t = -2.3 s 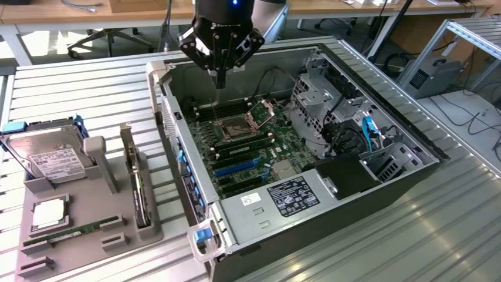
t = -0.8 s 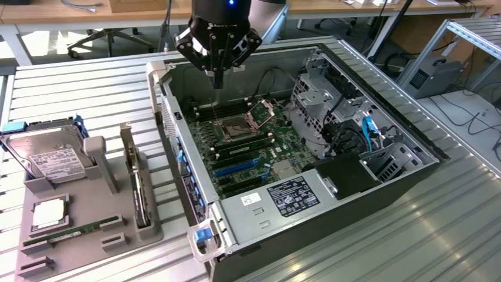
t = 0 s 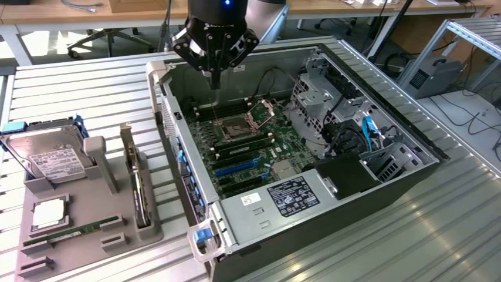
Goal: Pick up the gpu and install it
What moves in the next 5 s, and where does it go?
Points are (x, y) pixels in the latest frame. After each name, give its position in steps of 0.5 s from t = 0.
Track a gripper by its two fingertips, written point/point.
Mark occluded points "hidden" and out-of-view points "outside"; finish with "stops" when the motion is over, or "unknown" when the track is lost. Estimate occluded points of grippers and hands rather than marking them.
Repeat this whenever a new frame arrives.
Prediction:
gripper: (214, 85)/(214, 85) (214, 85)/(213, 85) (213, 85)/(213, 85) (212, 85)/(212, 85) (211, 85)/(211, 85) (210, 86)/(210, 86) (209, 86)/(209, 86) (208, 86)/(207, 86) (206, 86)/(206, 86) stops

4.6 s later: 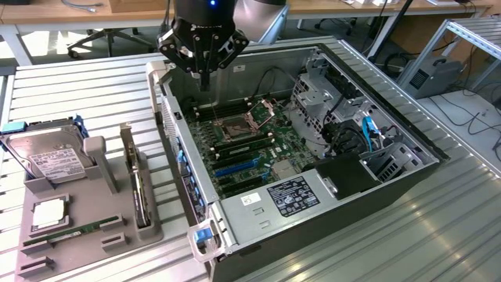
gripper: (205, 86)/(204, 87) (204, 87)/(203, 87) (202, 87)/(202, 87) (201, 87)/(201, 87) (200, 87)/(200, 87) (199, 88)/(198, 88) (197, 88)/(197, 88) (196, 88)/(195, 88) (194, 88)/(194, 88) stops

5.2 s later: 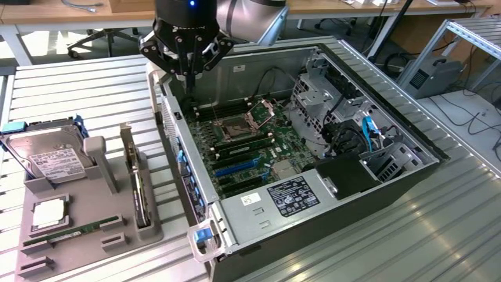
gripper: (191, 89)/(190, 89) (190, 89)/(189, 89) (189, 89)/(188, 89) (187, 89)/(187, 89) (186, 90)/(186, 90) (185, 90)/(185, 90) (184, 90)/(183, 90) (182, 90)/(182, 90) (181, 90)/(181, 90) stops

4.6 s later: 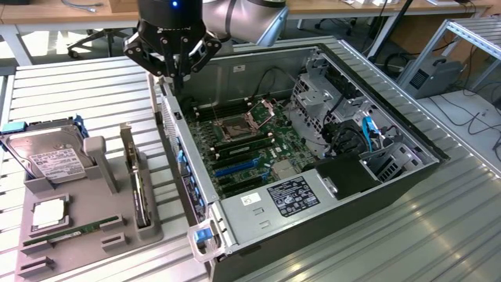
gripper: (179, 91)/(179, 91) (178, 91)/(177, 91) (177, 91)/(176, 91) (176, 91)/(175, 91) (175, 91)/(175, 92) (174, 92)/(174, 92) (173, 92)/(173, 92) (172, 92)/(172, 92) (171, 92)/(171, 92) stops

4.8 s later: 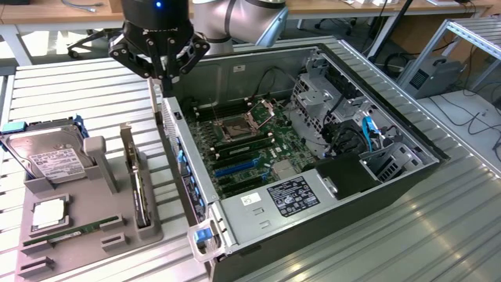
gripper: (169, 93)/(168, 93) (167, 93)/(167, 93) (167, 93)/(166, 93) (165, 93)/(165, 93) (164, 94)/(164, 94) (163, 94)/(163, 94) (162, 94)/(162, 94) (161, 94)/(160, 94) (159, 95)/(159, 95) stops

